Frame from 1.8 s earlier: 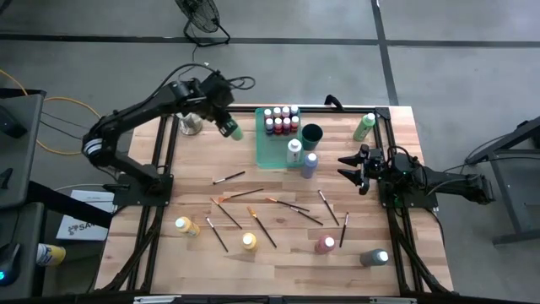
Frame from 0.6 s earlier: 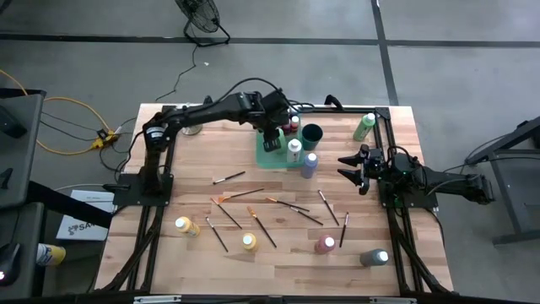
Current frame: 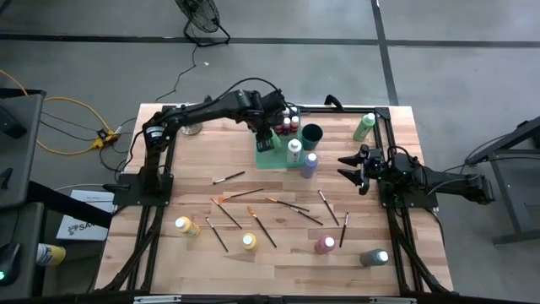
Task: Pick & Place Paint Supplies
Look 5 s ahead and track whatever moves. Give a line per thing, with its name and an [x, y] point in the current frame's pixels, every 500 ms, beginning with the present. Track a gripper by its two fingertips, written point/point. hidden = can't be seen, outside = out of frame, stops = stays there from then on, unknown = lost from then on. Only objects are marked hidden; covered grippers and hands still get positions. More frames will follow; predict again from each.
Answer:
robot's left gripper: [266, 128]/[267, 134] [264, 121]/[265, 127] [261, 122]/[262, 128] [262, 121]/[264, 129] [263, 120]/[266, 129] [264, 113]/[267, 127] [255, 102]/[260, 117] [227, 124]/[230, 141] [201, 169]/[201, 186] [179, 200]/[171, 216] [183, 210]/[171, 225]

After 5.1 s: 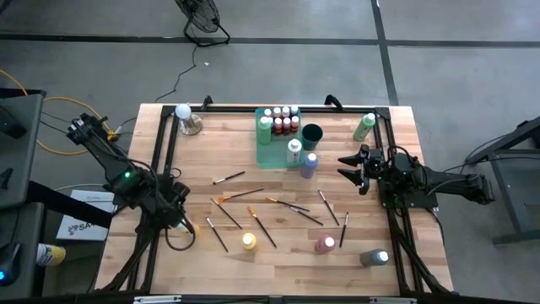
yellow paint bottle: [187, 226] [187, 226] [187, 226] [187, 226] [190, 223] hidden [245, 149] hidden hidden [265, 142] [264, 141]
robot's left gripper: [184, 212]/[172, 227] [189, 217]/[178, 231] [187, 220]/[180, 228] [186, 221]/[181, 228] [189, 217]/[186, 224] [214, 192]/[212, 199] [245, 147]/[245, 153] [263, 131]/[265, 137] stops

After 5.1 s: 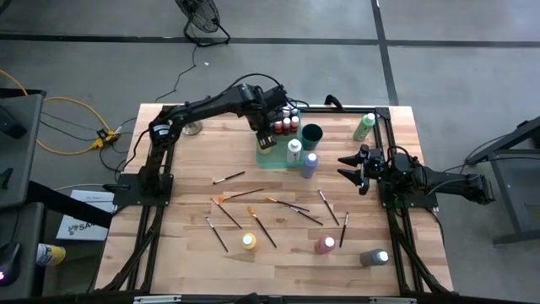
yellow paint bottle: [250, 241] [250, 241] [250, 241] [250, 241] [250, 241] [250, 241] [250, 241] [250, 241] [250, 239] [251, 232] [251, 226]
robot's left gripper: [264, 129]/[266, 134] [264, 126]/[267, 133] [263, 117]/[267, 127] [256, 128]/[259, 139] [243, 167]/[242, 180] [244, 210]/[238, 223] [245, 232]/[236, 243] [252, 236]/[243, 247] [253, 238]/[246, 246] [252, 239]/[247, 245] [254, 226]/[250, 233]

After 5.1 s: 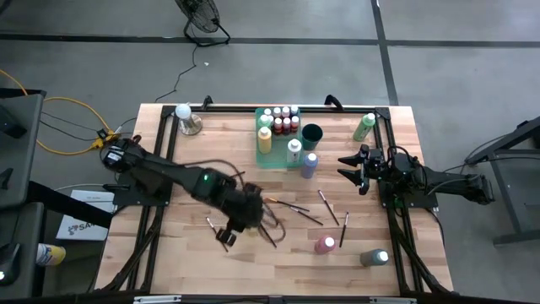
yellow paint bottle: [251, 225] [267, 163] [268, 147] [267, 149] [266, 150] stops
robot's left gripper: [255, 219]/[251, 226] [267, 157]/[267, 164] [267, 129]/[269, 135] [269, 136]/[271, 142] [265, 139]/[268, 145] [264, 141]/[267, 148] [264, 135]/[268, 146] [259, 127]/[263, 139] [228, 135]/[231, 147] [204, 141]/[206, 153] [200, 147]/[202, 159]

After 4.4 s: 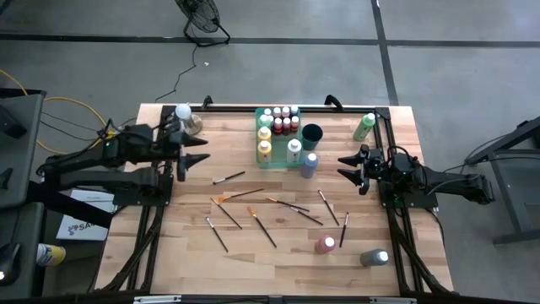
robot's left gripper: [207, 140]/[209, 151] [200, 147]/[201, 159] [209, 151]/[211, 162] [212, 155]/[214, 165] stops
robot's right gripper: [337, 169]/[338, 160] [337, 169]/[338, 160] [337, 169]/[338, 160] [337, 169]/[338, 160] [337, 169]/[338, 160] [337, 169]/[338, 160] [337, 168]/[338, 159] [340, 160]/[341, 154] [348, 128]/[356, 126] [362, 110]/[373, 113] [361, 115]/[373, 117]

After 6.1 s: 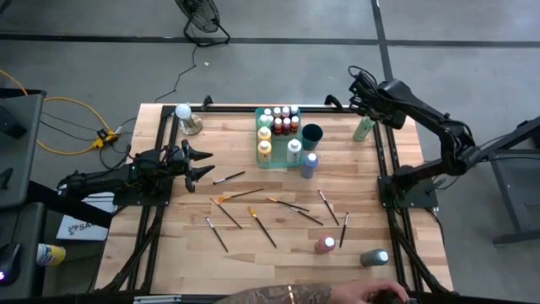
light green paint bottle: [364, 127] [364, 127] [364, 127] [364, 127] [362, 124] [338, 113] [313, 116] [287, 123] [284, 127] [282, 131] [280, 133]
robot's right gripper: [369, 114]/[381, 119] [366, 116]/[377, 120] [367, 119]/[375, 121] [368, 117]/[374, 119] [365, 114]/[371, 116] [349, 104]/[354, 104] [316, 110]/[320, 106] [291, 118]/[294, 113] [280, 130]/[283, 126] [279, 126]/[282, 123] [277, 126]/[280, 122]

